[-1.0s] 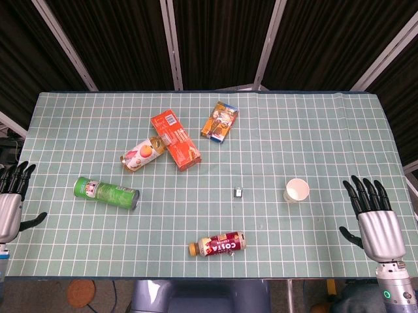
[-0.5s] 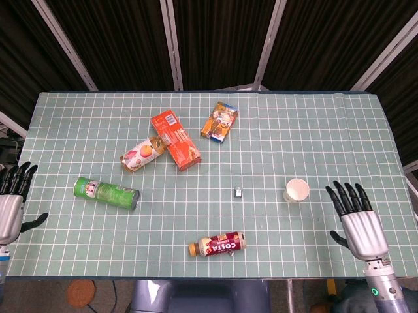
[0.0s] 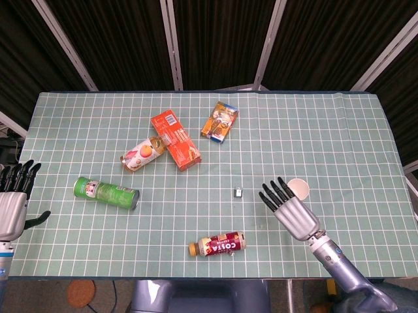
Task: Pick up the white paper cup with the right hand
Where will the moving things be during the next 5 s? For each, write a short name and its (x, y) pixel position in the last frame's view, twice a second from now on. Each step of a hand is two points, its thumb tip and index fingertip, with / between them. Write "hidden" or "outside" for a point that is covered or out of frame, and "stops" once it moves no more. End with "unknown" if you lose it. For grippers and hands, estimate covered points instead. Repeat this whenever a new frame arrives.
white paper cup: (296, 191) (296, 191) (296, 191) (295, 191) (270, 195) (268, 198) (270, 197) (271, 196) (271, 196) (268, 197) (252, 186)
right robot hand: (280, 220)/(260, 193) (289, 213)/(266, 187) (296, 210)/(275, 189) (294, 205)/(277, 189) (274, 205)/(263, 185) (270, 209)/(256, 180) (274, 217)/(253, 185) (269, 218)/(246, 196) (272, 214)/(251, 194) (270, 210)/(250, 194) (252, 196)/(240, 176)

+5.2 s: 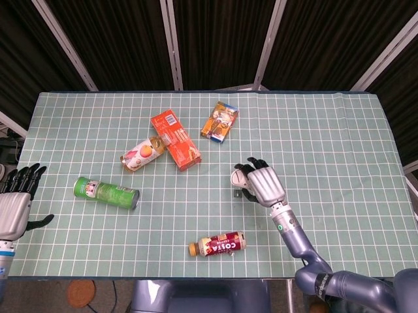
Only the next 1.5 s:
white paper cup: (245, 181) (235, 179) (235, 184) (236, 186)
right robot hand: (243, 190)/(235, 167) (230, 186)/(227, 162) (230, 191)/(227, 167) (231, 197)/(229, 164)

